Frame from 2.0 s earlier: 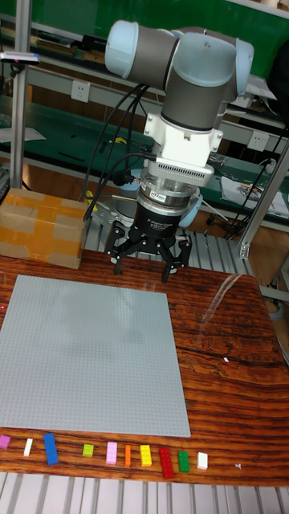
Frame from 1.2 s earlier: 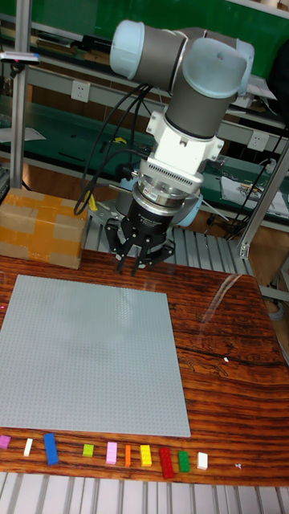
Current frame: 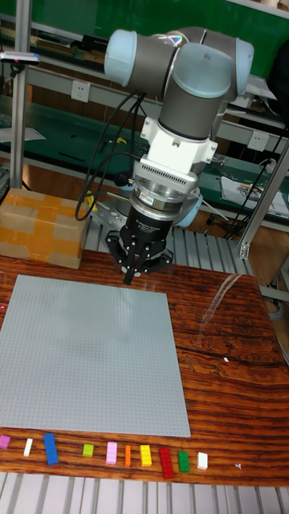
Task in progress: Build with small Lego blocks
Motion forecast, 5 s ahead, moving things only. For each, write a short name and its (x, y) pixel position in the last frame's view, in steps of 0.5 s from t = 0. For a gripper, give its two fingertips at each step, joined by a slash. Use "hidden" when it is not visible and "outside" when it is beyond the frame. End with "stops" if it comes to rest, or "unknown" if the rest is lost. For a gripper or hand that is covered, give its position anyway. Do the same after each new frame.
black two-finger gripper: (126, 283)/(129, 284) (127, 286)/(130, 287) (127, 288)/(131, 289) (129, 290)/(133, 290) (127, 297)/(131, 298) (119, 308)/(122, 309) (103, 325)/(106, 326) (104, 330)/(107, 331) (100, 336)/(103, 337) (87, 345)/(91, 346) (76, 356)/(80, 357)

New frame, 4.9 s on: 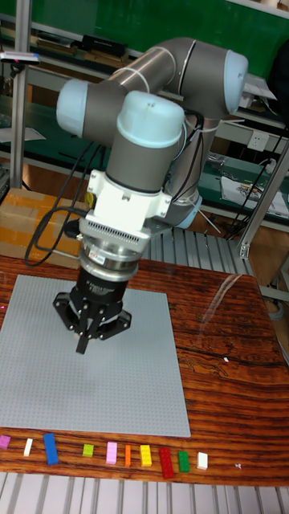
black two-finger gripper: (78, 352)/(82, 353) (71, 370)/(75, 371) (73, 376)/(77, 377) (75, 379)/(79, 380) (69, 390)/(73, 391) (60, 403)/(65, 403) (64, 409)/(68, 410) (64, 412)/(68, 413) (58, 412)/(62, 413) (52, 412)/(56, 413) (34, 415)/(39, 416)

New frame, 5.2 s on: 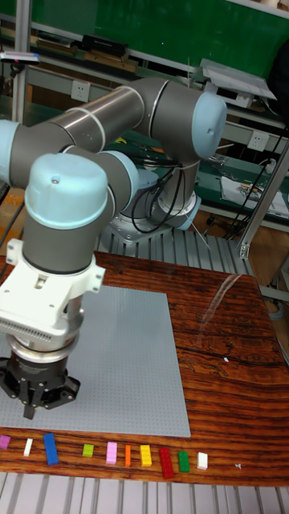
black two-finger gripper: (26, 417)/(30, 418) (11, 420)/(16, 421) (8, 420)/(13, 421) (12, 423)/(17, 424) (8, 426)/(13, 427) (5, 425)/(14, 427) (0, 428)/(20, 430) (0, 435)/(18, 437) (0, 441)/(16, 444) (0, 443)/(15, 446) (0, 445)/(14, 446)

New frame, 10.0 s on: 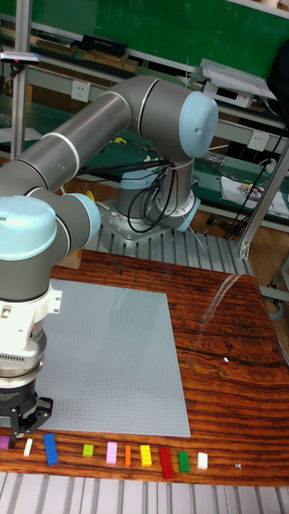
magenta Lego brick: (4, 442) (4, 442) (5, 442) (3, 441) (1, 438) (1, 434) (3, 424) (4, 414) (5, 412) (6, 413) (8, 414)
black two-finger gripper: (0, 446)/(12, 447) (0, 446)/(12, 447) (0, 446)/(12, 447) (0, 444)/(10, 446) (0, 442)/(6, 444) (0, 437)/(6, 439) (0, 427)/(9, 429) (0, 417)/(11, 419) (0, 416)/(12, 417) (0, 416)/(13, 417) (1, 417)/(15, 419)

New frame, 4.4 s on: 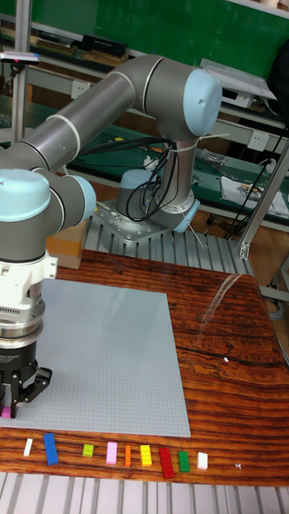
magenta Lego brick: (6, 412) (7, 414) (9, 415) (8, 417) (7, 419) (7, 419) (7, 418) (8, 418) (10, 418) (14, 415) (18, 412)
grey Lego baseplate: (87, 360) (87, 360) (87, 360) (87, 360) (87, 360) (87, 359) (87, 359) (87, 359) (89, 358) (91, 355) (93, 353)
black two-finger gripper: (0, 416)/(13, 417) (1, 417)/(15, 418) (2, 418)/(16, 420) (2, 420)/(15, 422) (1, 422)/(14, 423) (0, 422)/(14, 423) (1, 422)/(14, 423) (1, 421)/(14, 423) (3, 421)/(17, 422) (7, 418)/(21, 419) (10, 415)/(24, 416)

